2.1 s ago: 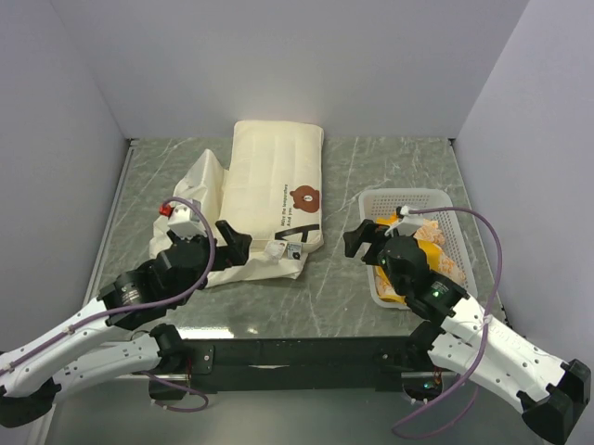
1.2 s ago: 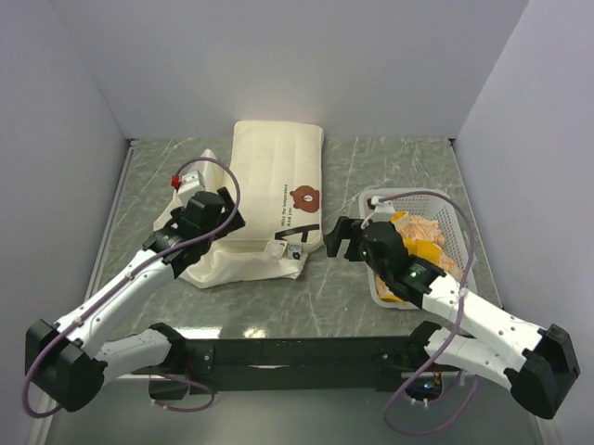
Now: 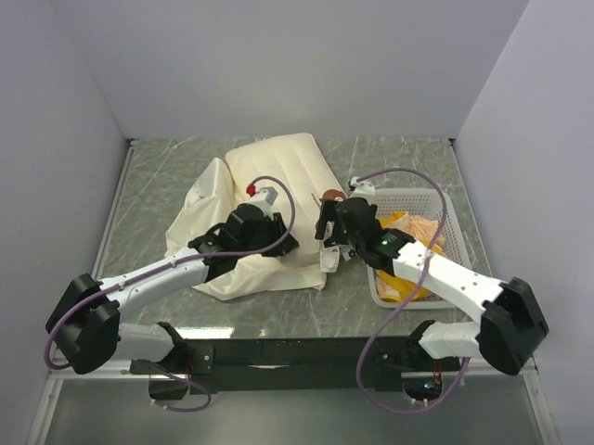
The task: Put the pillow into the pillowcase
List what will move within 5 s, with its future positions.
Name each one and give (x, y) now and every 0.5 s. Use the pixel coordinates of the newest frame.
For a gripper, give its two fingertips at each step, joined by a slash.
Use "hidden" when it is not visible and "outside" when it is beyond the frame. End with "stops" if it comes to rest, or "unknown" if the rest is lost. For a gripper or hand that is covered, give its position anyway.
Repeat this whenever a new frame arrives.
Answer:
cream pillow with bear print: (290, 198) (289, 196) (289, 193) (297, 193) (324, 201) (322, 202) (325, 211) stops
cream pillowcase: (234, 239) (234, 239) (233, 238) (227, 236) (213, 235) (227, 233) (235, 241) (237, 242) (237, 243) (234, 241) (229, 212)
white basket with orange cloths: (417, 248) (421, 247) (421, 247) (422, 246) (452, 249) stops
robot's left gripper: (291, 243)/(298, 243) (212, 226)/(235, 205) (189, 255)/(210, 232) (176, 237)/(176, 237) (130, 232)/(130, 232) (184, 191)/(185, 191) (264, 282)/(281, 280) (226, 252)/(246, 232) (173, 245)/(190, 217) (190, 234)/(190, 234) (151, 103)/(151, 103)
robot's right gripper: (317, 225)/(347, 228) (278, 226)/(308, 222) (247, 244)/(275, 232) (301, 224)/(301, 224) (356, 232)/(356, 232) (337, 235)/(348, 235) (311, 227)/(329, 227) (266, 236)/(283, 233) (240, 255)/(260, 249) (246, 257)/(256, 254) (216, 207)/(216, 207)

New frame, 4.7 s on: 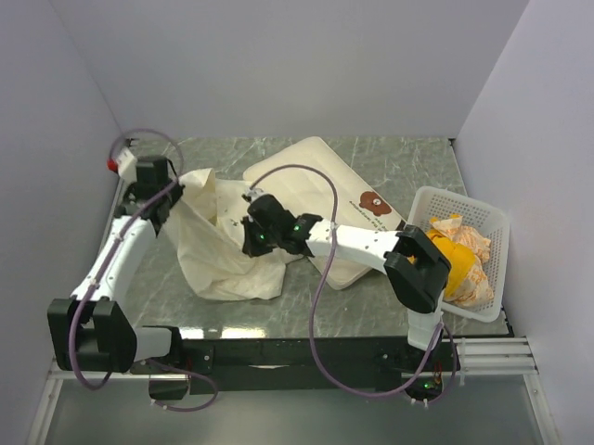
cream pillowcase: (229, 236) (228, 191) (237, 212) (245, 234) (241, 231) (216, 184) (179, 140) (157, 163) (170, 215) (174, 235) (213, 216)
robot's left gripper: (174, 189)/(174, 189) (163, 87)/(163, 87) (221, 231)/(222, 230) (213, 227)/(214, 226) (191, 210)/(192, 209) (149, 141)/(150, 140) (95, 12)/(96, 12) (109, 51)/(109, 51) (181, 191)/(183, 189) (171, 184)/(175, 181) (175, 200)/(183, 194)
robot's right gripper: (243, 251)/(243, 251) (231, 195)/(231, 195) (274, 274)/(276, 274) (260, 245)/(281, 239) (239, 241)/(264, 232) (232, 237)/(239, 234) (194, 195)/(195, 194) (207, 210)/(229, 201) (220, 231)/(244, 223) (214, 215)/(226, 213) (267, 147)/(269, 147)

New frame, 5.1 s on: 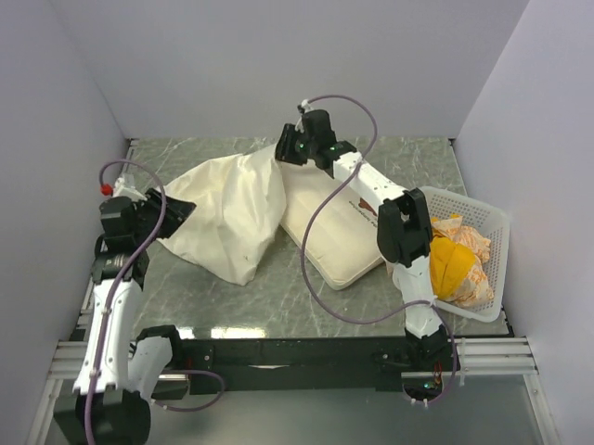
cream pillow with bear print: (325, 211) (325, 211) (325, 211) (325, 211) (325, 211) (325, 211) (325, 210) (331, 182) (385, 204) (390, 229) (391, 244)
cream pillowcase: (226, 210) (218, 213) (212, 212) (198, 219) (183, 226) (177, 223) stops
robot's left gripper: (186, 212)/(193, 204) (220, 232)/(239, 215) (202, 232)/(202, 232) (168, 241)/(172, 228) (173, 199)/(194, 175) (285, 209)/(313, 208) (300, 211)/(300, 211) (292, 189)/(292, 189) (354, 210)/(354, 210) (369, 248)/(369, 248) (367, 264)/(368, 264)
robot's right gripper: (269, 158)/(277, 159) (283, 182)/(304, 183) (300, 198)/(324, 199) (291, 213)/(320, 210) (318, 202)/(348, 210) (348, 238)/(374, 256) (342, 251)/(366, 270) (346, 204)/(346, 204) (421, 203)/(432, 210) (423, 188)/(455, 210) (396, 171)/(428, 189)

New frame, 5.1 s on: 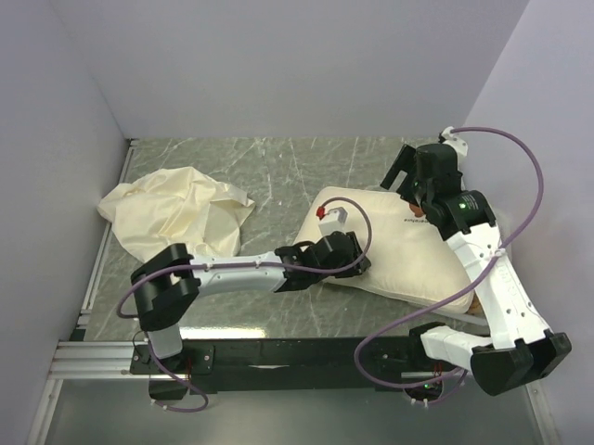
robot's left gripper: (357, 264)/(370, 263) (237, 227)/(261, 211) (192, 225)/(215, 211) (205, 209)/(205, 209) (192, 243)/(216, 228) (194, 239)/(216, 224) (217, 248)/(242, 238) (217, 238)/(241, 234) (216, 238)/(240, 236) (219, 233)/(241, 231) (200, 241)/(224, 237)
robot's right gripper: (389, 177)/(420, 193) (345, 186)/(378, 194) (282, 212)/(312, 209) (281, 222)/(310, 216) (243, 238)/(264, 232) (225, 231)/(235, 231) (231, 230)/(231, 230) (230, 221)/(230, 221) (236, 219)/(236, 219) (241, 215)/(241, 215) (233, 221)/(233, 221)

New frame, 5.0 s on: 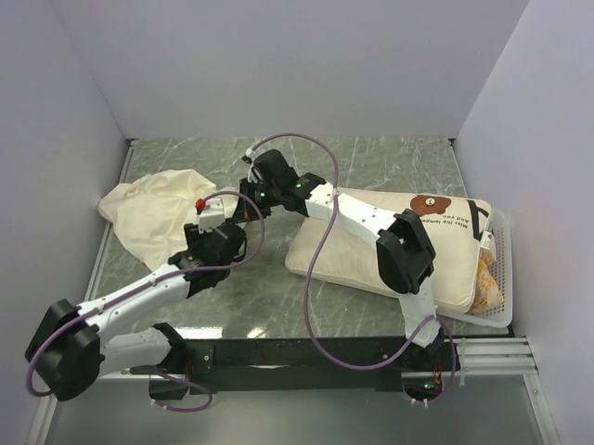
cream pillow with bear print: (392, 248) (392, 248) (392, 248) (392, 248) (392, 248) (392, 248) (390, 247) (381, 246) (365, 247) (362, 248) (349, 248)
robot's left gripper: (200, 241)/(224, 237) (210, 233)/(216, 233) (228, 225)/(228, 225) (231, 223)/(231, 223) (232, 223)/(232, 223) (233, 220)/(233, 220) (234, 219)/(234, 219) (231, 215)/(231, 215) (219, 200)/(219, 200) (221, 205)/(221, 205) (222, 206)/(222, 206)
robot's right gripper: (233, 221)/(233, 221) (237, 221)/(238, 221) (268, 207)/(298, 207) (325, 203)/(348, 202) (356, 214)/(381, 218) (358, 223)/(380, 233) (362, 240)/(366, 242) (342, 230)/(342, 230) (308, 236)/(308, 236) (334, 235)/(359, 241) (322, 242)/(322, 242)

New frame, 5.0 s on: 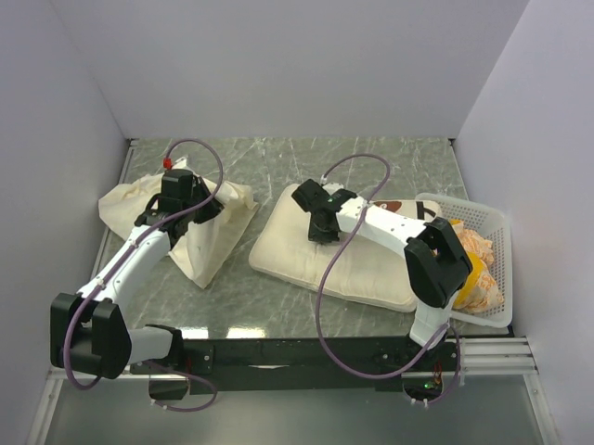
cream pillow with bear print: (348, 248) (323, 253) (300, 259) (287, 246) (291, 240) (294, 235) (290, 240) (288, 243) (288, 243) (288, 242) (289, 237)
robot's left gripper: (222, 206)/(222, 206) (219, 199)/(219, 199) (217, 196)/(217, 196) (209, 205)/(209, 205) (201, 221)/(202, 221) (214, 224)/(216, 223) (223, 238)/(223, 238) (230, 233)/(230, 233) (231, 228)/(231, 228) (234, 225)/(234, 225) (255, 232)/(255, 232)
robot's right gripper: (321, 241)/(321, 241) (300, 239)/(300, 239) (279, 239)/(279, 239) (273, 230)/(273, 230) (283, 221)/(283, 221) (280, 217)/(280, 217) (266, 229)/(266, 229) (258, 225)/(282, 228) (350, 242)/(378, 254) (339, 254)/(353, 260) (348, 235)/(348, 235)

